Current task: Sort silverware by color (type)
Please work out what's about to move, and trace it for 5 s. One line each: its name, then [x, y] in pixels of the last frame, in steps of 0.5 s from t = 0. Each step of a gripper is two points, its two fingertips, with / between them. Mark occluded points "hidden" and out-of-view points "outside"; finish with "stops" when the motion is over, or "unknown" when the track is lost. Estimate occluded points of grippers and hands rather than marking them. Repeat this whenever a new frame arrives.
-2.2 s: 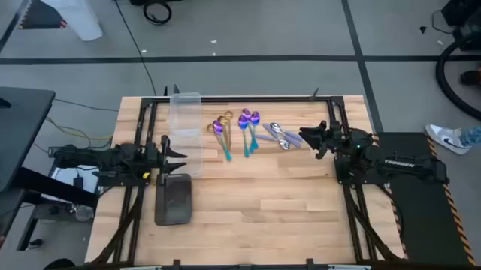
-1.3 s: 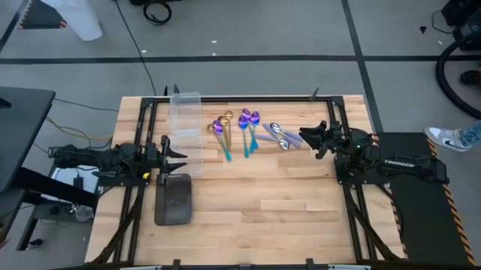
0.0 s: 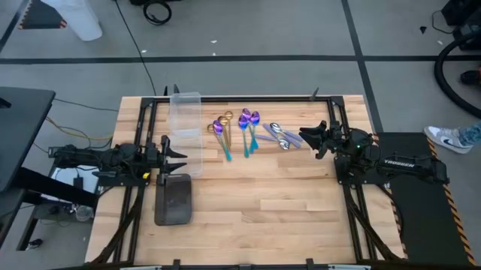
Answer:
silver spoon with lavender handle: [276, 137] [276, 137] [276, 137] [276, 137] [276, 137] [276, 137] [276, 137] [276, 137] [275, 138] [270, 138] [251, 138]
robot's left gripper: [187, 157]/[187, 164] [186, 155]/[185, 162] [182, 151]/[181, 158] [186, 146]/[186, 152] [192, 145]/[193, 151] [191, 147]/[192, 153] [190, 146]/[191, 151] [190, 147]/[191, 153] [190, 151]/[191, 157] [190, 159]/[190, 165] [189, 153]/[190, 159]
robot's right gripper: [299, 133]/[299, 129] [300, 131]/[300, 127] [311, 113]/[312, 111] [299, 120]/[300, 117] [277, 129]/[280, 126] [262, 136]/[266, 132] [264, 140]/[267, 136] [264, 143]/[266, 138] [267, 143]/[268, 141] [264, 141]/[265, 140] [237, 139]/[238, 138]

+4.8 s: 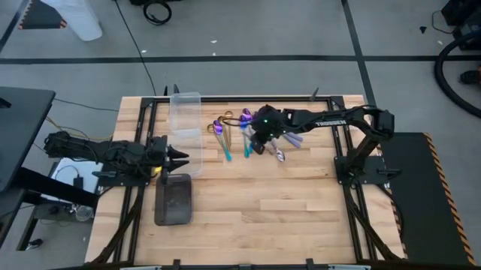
silver spoon with lavender handle: [262, 139] [235, 138] [227, 140] [223, 140] [219, 140] [219, 140] [218, 141] [203, 142] [191, 145] [189, 149] [187, 153]
robot's left gripper: [189, 156]/[190, 161] [189, 151]/[190, 156] [191, 149]/[192, 154] [206, 140]/[208, 150] [219, 136]/[222, 146] [229, 139]/[230, 146] [223, 142]/[224, 144] [208, 140]/[208, 142] [193, 147]/[195, 148] [187, 148]/[190, 150] [192, 145]/[197, 150]
robot's right gripper: [250, 140]/[250, 139] [228, 135]/[228, 133] [219, 136]/[219, 134] [218, 137]/[217, 135] [217, 138]/[217, 136] [217, 139]/[217, 137] [217, 139]/[217, 137] [221, 149]/[221, 138] [224, 150]/[224, 140] [227, 152]/[227, 142] [246, 138]/[251, 130]

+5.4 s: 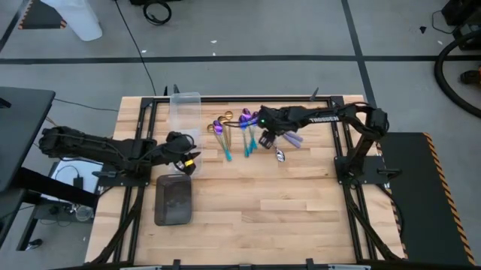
silver spoon with lavender handle: [275, 147] [276, 147] [278, 147] [279, 146] [262, 148] [242, 154] [240, 155] [238, 156] [237, 156] [226, 153] [211, 145]
robot's left gripper: [196, 147]/[200, 153] [197, 148]/[201, 154] [198, 148]/[202, 154] [198, 148]/[202, 154] [206, 146]/[209, 152] [219, 147]/[220, 155] [227, 148]/[227, 157] [230, 147]/[231, 157] [231, 149]/[231, 153] [226, 148]/[227, 152] [210, 138]/[212, 142]
robot's right gripper: [266, 135]/[271, 129] [272, 143]/[277, 137] [272, 145]/[276, 141] [272, 146]/[273, 145] [251, 144]/[252, 142] [238, 155]/[237, 153] [237, 161]/[236, 158] [236, 159]/[235, 156] [235, 157]/[234, 154] [240, 149]/[238, 140] [243, 140]/[244, 130]

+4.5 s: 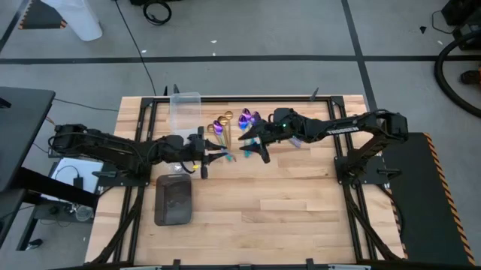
silver spoon with lavender handle: [226, 153] [211, 145] [194, 143] [183, 149] [183, 154] stops
silver spoon with lavender handle: [286, 136] [286, 136] [286, 136] [286, 136] [286, 136] [286, 136] [286, 136] [286, 136] [286, 136] [286, 137] [272, 137]
robot's left gripper: [226, 148]/[227, 152] [210, 138]/[212, 142] [193, 131]/[195, 134] [185, 145]/[187, 148] [182, 148]/[185, 151] [181, 146]/[186, 152] [195, 135]/[200, 142] [197, 134]/[201, 141] [197, 136]/[201, 143] [197, 136]/[201, 144] [204, 146]/[205, 155]
robot's right gripper: [240, 149]/[238, 140] [243, 140]/[244, 130] [243, 141]/[244, 132] [242, 143]/[244, 133] [242, 143]/[243, 133] [242, 143]/[244, 133] [252, 135]/[256, 127] [278, 136]/[283, 131] [287, 143]/[291, 139] [285, 147]/[286, 145] [260, 147]/[261, 145]

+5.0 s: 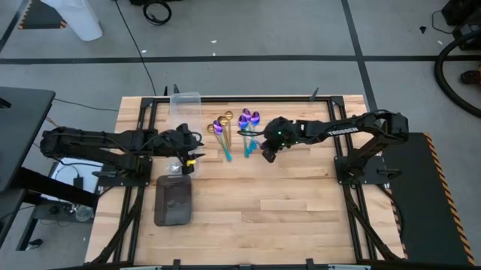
silver spoon with lavender handle: [272, 137] [255, 132] [244, 123] [240, 120] [233, 133] [213, 140] [198, 145] [201, 147] [201, 148] [198, 150] [195, 150]
robot's left gripper: [204, 146]/[205, 155] [207, 154]/[208, 163] [209, 129]/[211, 139] [201, 135]/[203, 145] [205, 140]/[206, 150] [193, 141]/[195, 150] [190, 145]/[192, 155] [198, 142]/[198, 152] [200, 141]/[199, 149] [199, 147]/[199, 148] [195, 148]/[195, 150]
robot's right gripper: [260, 147]/[261, 145] [252, 149]/[253, 146] [248, 130]/[249, 128] [244, 127]/[245, 124] [238, 142]/[238, 139] [214, 143]/[214, 139] [206, 149]/[206, 146] [205, 149]/[206, 147] [205, 151]/[205, 148] [205, 153]/[205, 151] [212, 146]/[212, 139]

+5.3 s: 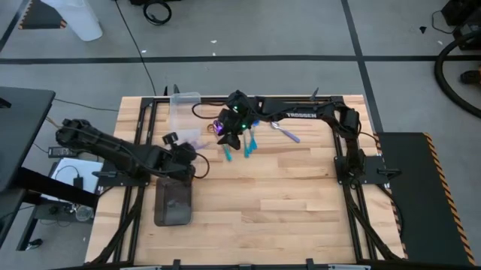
iridescent spoon with teal handle: [253, 131] [253, 131] [253, 131] [253, 131] [253, 131] [253, 131] [253, 132] [254, 133] [254, 133] [257, 136] [261, 140]
robot's right gripper: [218, 145]/[218, 137] [220, 149]/[221, 141] [220, 149]/[220, 140] [229, 150]/[230, 141] [226, 142]/[229, 133] [244, 139]/[248, 133] [251, 132]/[256, 126] [252, 129]/[257, 124] [253, 135]/[259, 130] [257, 135]/[258, 134] [257, 134]/[258, 134]

